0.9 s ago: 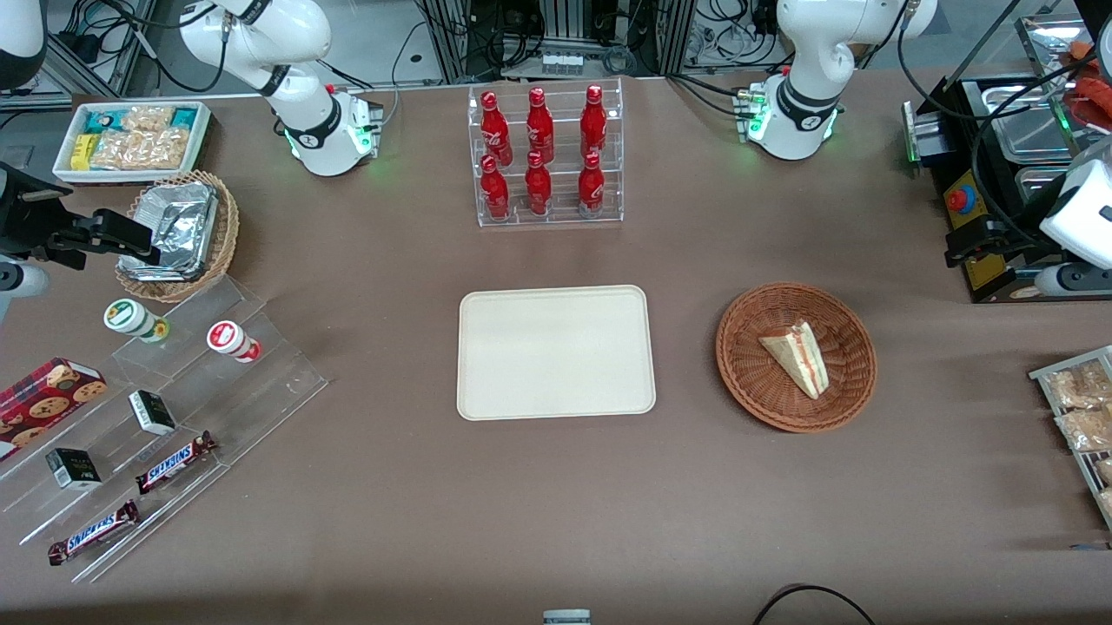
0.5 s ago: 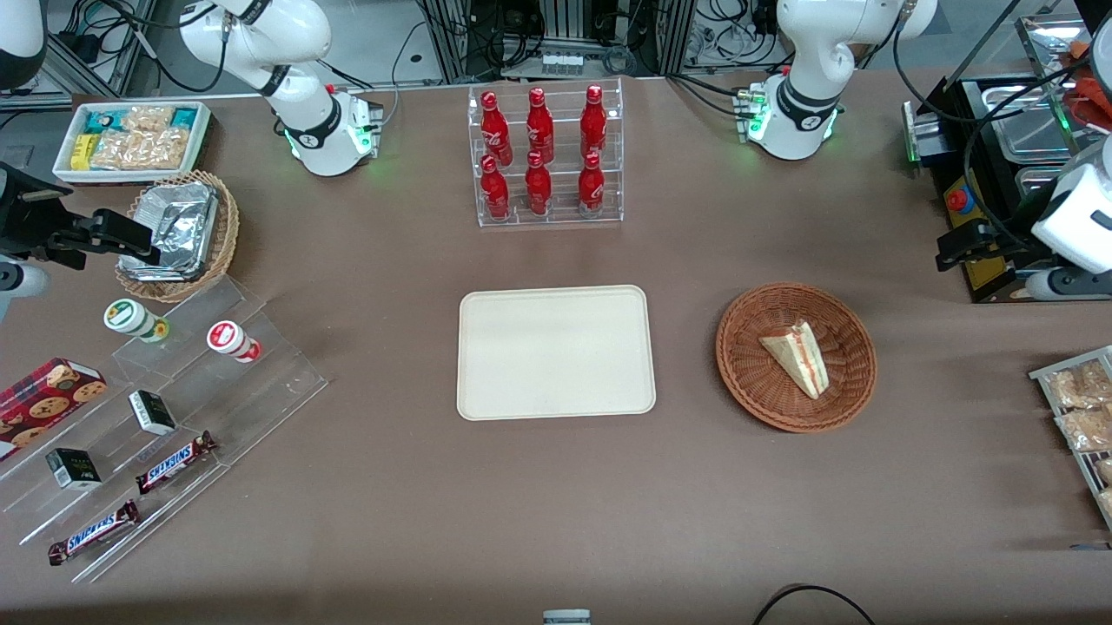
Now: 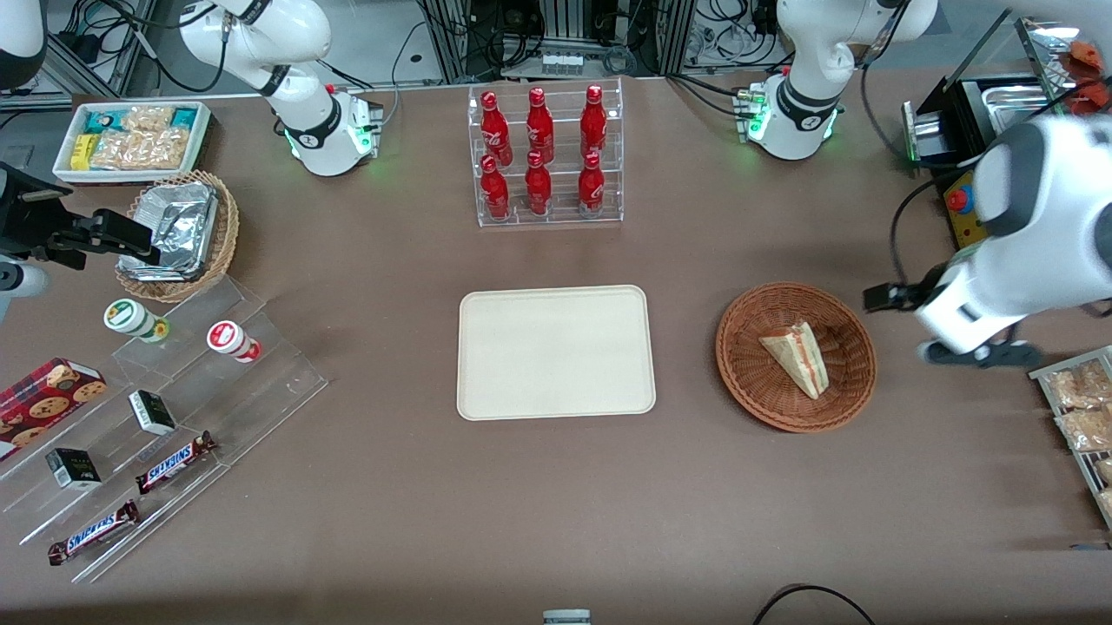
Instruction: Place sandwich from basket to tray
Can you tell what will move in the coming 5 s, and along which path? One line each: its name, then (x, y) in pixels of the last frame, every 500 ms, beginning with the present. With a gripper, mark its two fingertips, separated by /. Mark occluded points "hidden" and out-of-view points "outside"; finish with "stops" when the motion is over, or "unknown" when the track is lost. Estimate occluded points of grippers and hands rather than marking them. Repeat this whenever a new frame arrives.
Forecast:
wrapped triangular sandwich: (798, 358) (798, 358) (798, 358) (798, 358) (798, 358) (799, 358) (792, 361) (735, 366) (642, 372) (606, 368) (583, 361)
gripper: (871, 307)/(932, 307) (801, 352)/(852, 343) (795, 361)/(835, 333) (795, 366)/(824, 332) (788, 359)/(816, 325) (788, 352)/(807, 330) (790, 345)/(798, 336) (736, 357)/(745, 353) (632, 355)/(640, 352) (577, 338)/(586, 335) (560, 332)/(568, 330)

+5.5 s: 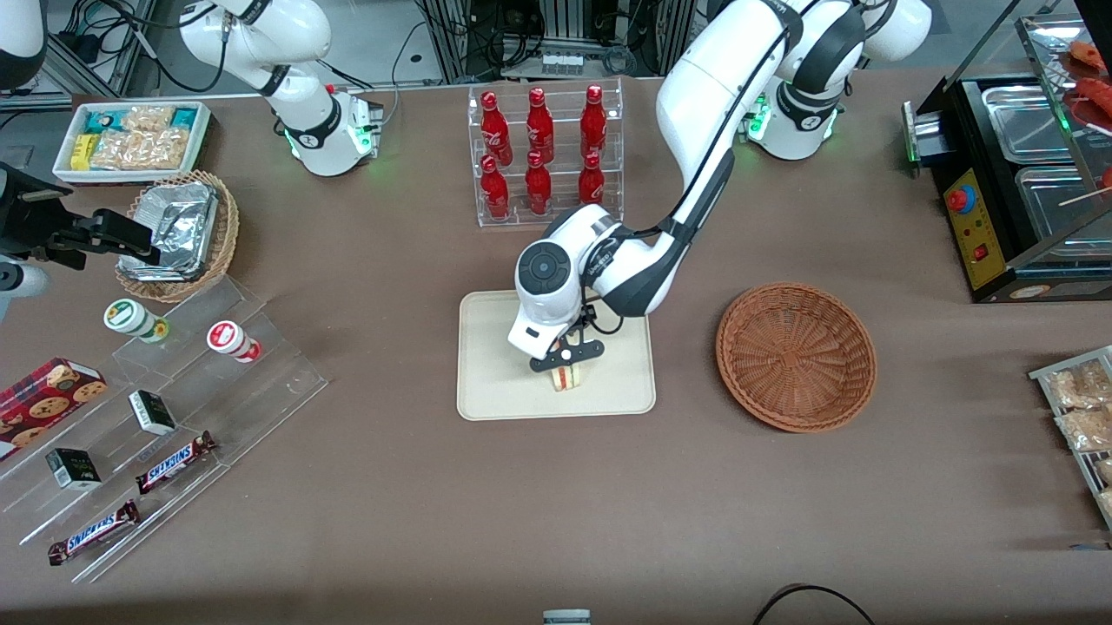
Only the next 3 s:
gripper: (551, 337)/(570, 332) (539, 352)/(585, 338) (552, 357)/(600, 340) (628, 365)/(681, 348) (717, 354)/(775, 343) (795, 334)/(856, 332) (875, 295)/(942, 297)

